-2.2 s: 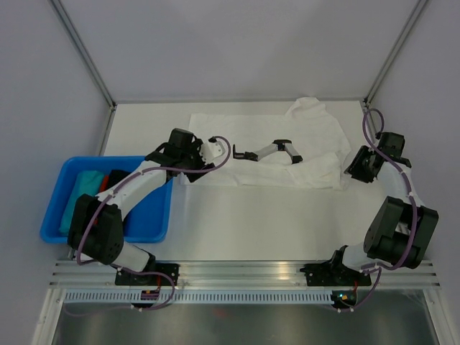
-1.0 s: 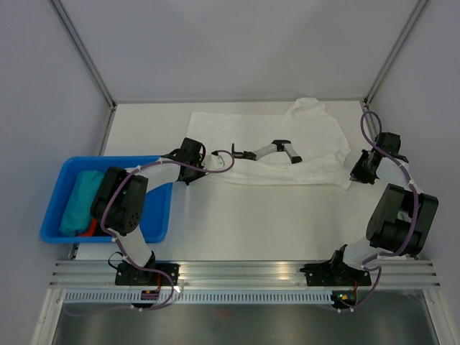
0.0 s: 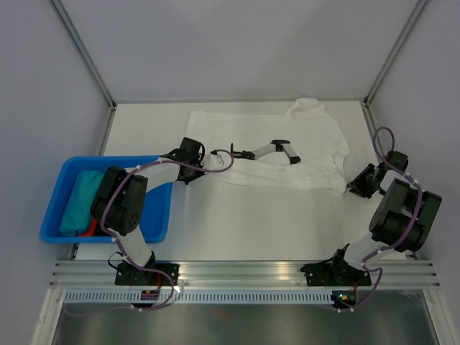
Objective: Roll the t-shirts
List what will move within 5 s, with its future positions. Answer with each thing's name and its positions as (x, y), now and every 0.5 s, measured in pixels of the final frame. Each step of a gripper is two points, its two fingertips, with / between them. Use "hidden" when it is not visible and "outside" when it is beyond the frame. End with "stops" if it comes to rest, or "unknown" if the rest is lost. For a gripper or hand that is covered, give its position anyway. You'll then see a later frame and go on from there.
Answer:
white printed t-shirt: (272, 147) (271, 149) (271, 150) (271, 150) (271, 150) (271, 150) (271, 153) (274, 161) (274, 174) (273, 181) (273, 181)
robot's left gripper: (190, 175)/(190, 175) (189, 175)/(189, 175) (188, 176)/(188, 176) (189, 177)/(189, 177) (188, 177)/(188, 177) (188, 178)/(188, 178) (188, 181)/(188, 181) (191, 194)/(191, 194) (189, 211)/(189, 211) (189, 202)/(192, 213) (208, 144)/(216, 152)
robot's right gripper: (347, 186)/(350, 189) (349, 187)/(349, 187) (356, 188)/(357, 188) (345, 174)/(351, 178) (342, 187)/(343, 188) (349, 175)/(357, 180) (345, 191)/(347, 192) (360, 195)/(360, 195) (370, 200)/(370, 200) (384, 180)/(393, 189) (340, 126)/(351, 132)

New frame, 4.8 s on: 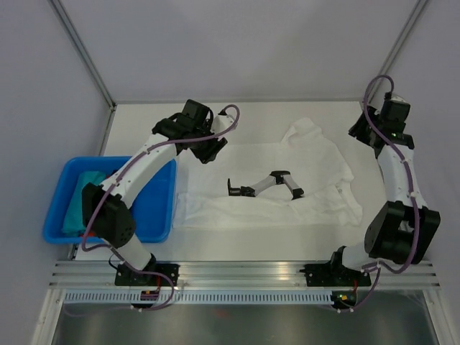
white printed t-shirt: (273, 181) (273, 181) (273, 181) (271, 183) (267, 188) (267, 195) stops
robot's left gripper: (208, 150)/(215, 158) (181, 136)/(193, 140) (183, 150)/(190, 152) (191, 156)/(191, 156) (192, 152)/(192, 152) (188, 167)/(188, 167) (188, 174)/(190, 180) (191, 153)/(194, 158) (187, 173)/(191, 176) (191, 180)/(191, 180) (191, 183)/(191, 183)
robot's right gripper: (353, 130)/(362, 135) (318, 119)/(329, 123) (306, 127)/(314, 129) (312, 136)/(312, 136) (340, 154)/(340, 154) (345, 170)/(345, 170) (339, 183)/(339, 183) stops

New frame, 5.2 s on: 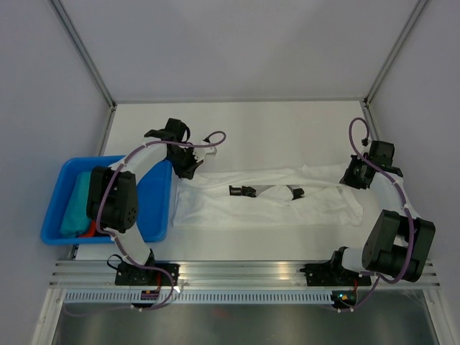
white printed t-shirt: (267, 197) (267, 197) (267, 197) (275, 194) (277, 193) (277, 193) (277, 194) (277, 194) (277, 194) (276, 191) (276, 188)
robot's left gripper: (192, 178)/(192, 178) (191, 181)/(191, 181) (191, 181)/(191, 181) (195, 176)/(195, 176) (203, 178)/(203, 178) (197, 188)/(197, 191) (202, 177)/(203, 181) (199, 191)/(199, 193) (197, 194)/(197, 194) (198, 186)/(198, 186) (197, 155)/(197, 155)
robot's right gripper: (341, 181)/(341, 181) (334, 188)/(341, 191) (336, 178)/(351, 185) (347, 174)/(347, 174) (348, 169)/(355, 173) (350, 171)/(357, 174) (349, 174)/(355, 177) (351, 177)/(351, 178) (353, 175)/(353, 175) (353, 173)/(353, 173) (353, 144)/(353, 144)

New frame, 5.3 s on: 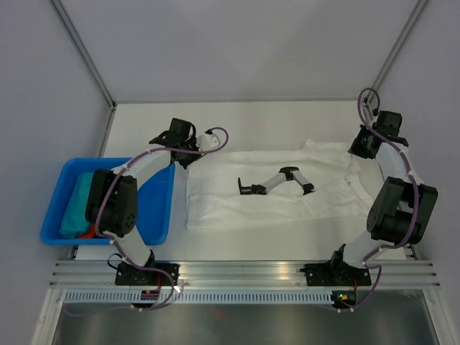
white printed t-shirt: (276, 186) (275, 195) stops
robot's left gripper: (193, 160)/(193, 160) (191, 182)/(191, 182) (195, 171)/(195, 171) (194, 153)/(194, 153) (193, 173)/(193, 173) (192, 189)/(192, 189) (189, 190)/(189, 197) (199, 177)/(200, 179) (198, 185)/(198, 185) (197, 185)/(198, 187) (197, 188)/(198, 190)
robot's right gripper: (351, 151)/(351, 151) (350, 173)/(350, 173) (356, 174)/(356, 174) (346, 169)/(346, 169) (348, 173)/(348, 173) (350, 172)/(350, 172) (342, 177)/(354, 182) (317, 154)/(317, 154) (272, 178)/(272, 178) (273, 187)/(273, 187) (269, 177)/(269, 177)

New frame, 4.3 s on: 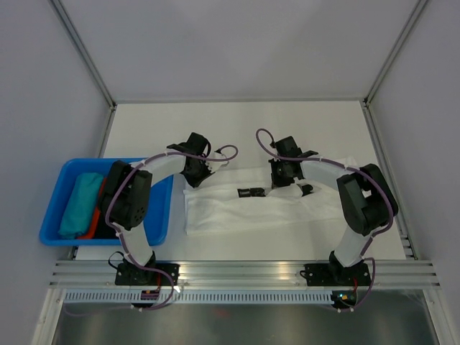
robot's left gripper: (198, 185)/(198, 185) (198, 185)/(199, 188) (196, 191)/(197, 193) (203, 183)/(204, 186) (208, 192)/(209, 194) stops
robot's right gripper: (273, 187)/(273, 187) (269, 172)/(269, 172) (272, 184)/(272, 184) (274, 178)/(274, 178) (278, 188)/(278, 188) (283, 181)/(283, 181) (293, 180)/(293, 180) (298, 191)/(298, 191) (308, 171)/(308, 171) (308, 188)/(308, 188) (308, 175)/(308, 175)

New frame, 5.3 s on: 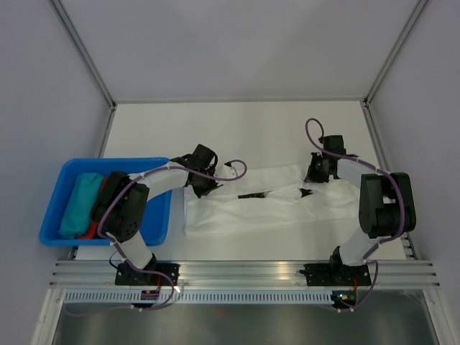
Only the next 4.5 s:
robot's left gripper: (207, 191)/(208, 194) (207, 191)/(208, 194) (207, 192)/(208, 194) (207, 178)/(208, 182) (194, 178)/(196, 180) (194, 179)/(195, 181) (192, 181)/(194, 183) (191, 181)/(194, 185) (192, 174)/(195, 178) (191, 173)/(195, 178)
robot's right gripper: (306, 180)/(306, 180) (341, 178)/(341, 178) (350, 179)/(350, 179) (358, 155)/(358, 155) (354, 161)/(354, 161) (340, 149)/(340, 149) (347, 160)/(347, 160) (355, 150)/(355, 150) (340, 197)/(340, 197) (335, 195)/(335, 195)

